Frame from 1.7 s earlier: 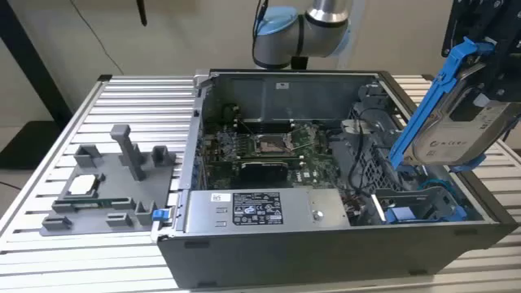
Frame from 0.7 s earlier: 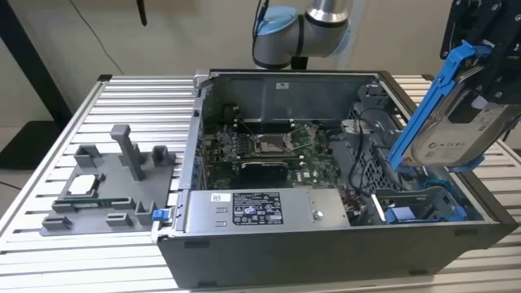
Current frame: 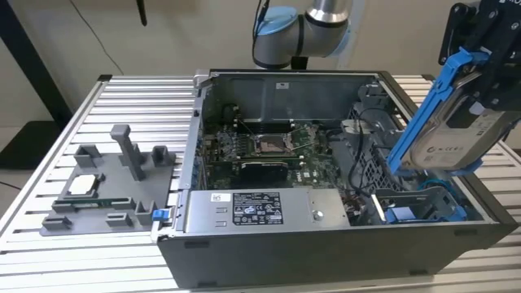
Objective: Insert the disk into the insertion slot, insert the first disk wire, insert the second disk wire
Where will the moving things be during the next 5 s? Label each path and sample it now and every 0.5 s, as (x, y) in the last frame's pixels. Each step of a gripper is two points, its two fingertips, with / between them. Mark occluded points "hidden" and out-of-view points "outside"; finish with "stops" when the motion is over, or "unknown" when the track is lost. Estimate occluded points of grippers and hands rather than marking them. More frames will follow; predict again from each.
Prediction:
hard disk in blue caddy: (458, 119) (459, 122) (459, 126) (458, 128) (458, 129) (458, 130) (455, 135) (452, 139) (450, 143) (448, 146) (447, 148)
gripper: (448, 119)/(448, 119) (448, 123)/(448, 123) (448, 127)/(448, 127) (448, 129)/(448, 129) (448, 130)/(448, 130) (448, 130)/(448, 130) (447, 133)/(447, 133) (445, 137)/(445, 137) (442, 143)/(442, 143) (440, 147)/(440, 147) (439, 148)/(439, 148)

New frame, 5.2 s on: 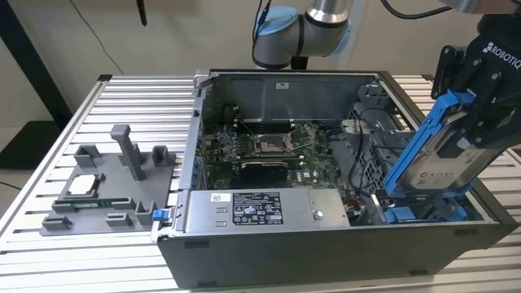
hard disk in blue caddy: (446, 149) (445, 150) (444, 152) (442, 155) (439, 158) (437, 162) (434, 165) (431, 169) (427, 175) (424, 180) (421, 183)
gripper: (439, 149)/(439, 149) (438, 150)/(438, 150) (437, 151)/(437, 151) (436, 153)/(436, 153) (434, 156)/(434, 156) (432, 160)/(432, 160) (430, 163)/(430, 163) (427, 167)/(427, 167) (423, 172)/(423, 172) (420, 177)/(420, 177) (417, 181)/(417, 181)

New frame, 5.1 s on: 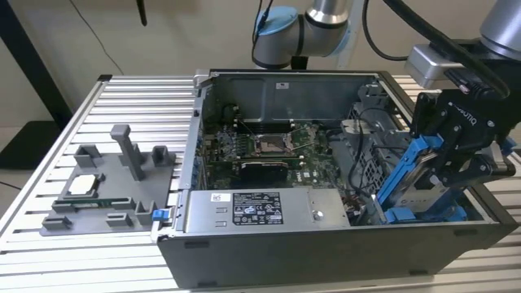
hard disk in blue caddy: (421, 184) (416, 193) (411, 203) (409, 207) stops
gripper: (417, 181)/(417, 181) (407, 151)/(440, 203) (408, 148)/(442, 200) (412, 143)/(447, 194) (412, 138)/(447, 188) (407, 131)/(440, 178) (399, 121)/(429, 164) (393, 114)/(421, 153) stops

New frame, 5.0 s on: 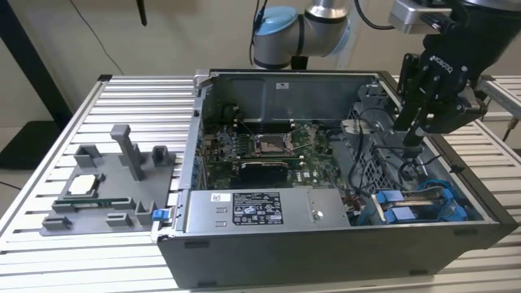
gripper: (395, 113)/(422, 152) (399, 117)/(428, 158) (402, 122)/(431, 164) (402, 124)/(431, 168) (410, 152)/(410, 152) (410, 152)/(410, 152) (410, 153)/(410, 153) (410, 153)/(410, 153) (410, 154)/(410, 154) (413, 158)/(413, 158) (417, 163)/(417, 163)

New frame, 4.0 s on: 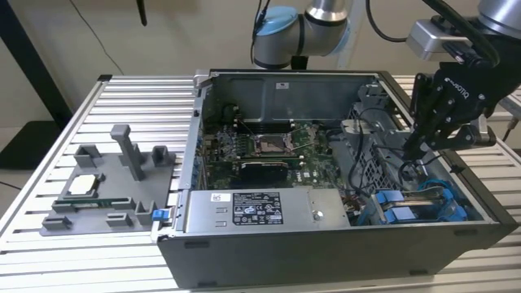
black disk cable with connector: (399, 151) (400, 153) (401, 154) (402, 156) (404, 158) stops
gripper: (410, 154)/(410, 154) (413, 158)/(413, 158) (417, 163)/(417, 163) (419, 166)/(419, 166) (421, 171)/(421, 171) (422, 175)/(422, 175) (422, 175)/(422, 175) (422, 175)/(422, 175) (422, 176)/(422, 176) (423, 178)/(423, 178) (424, 180)/(424, 180)

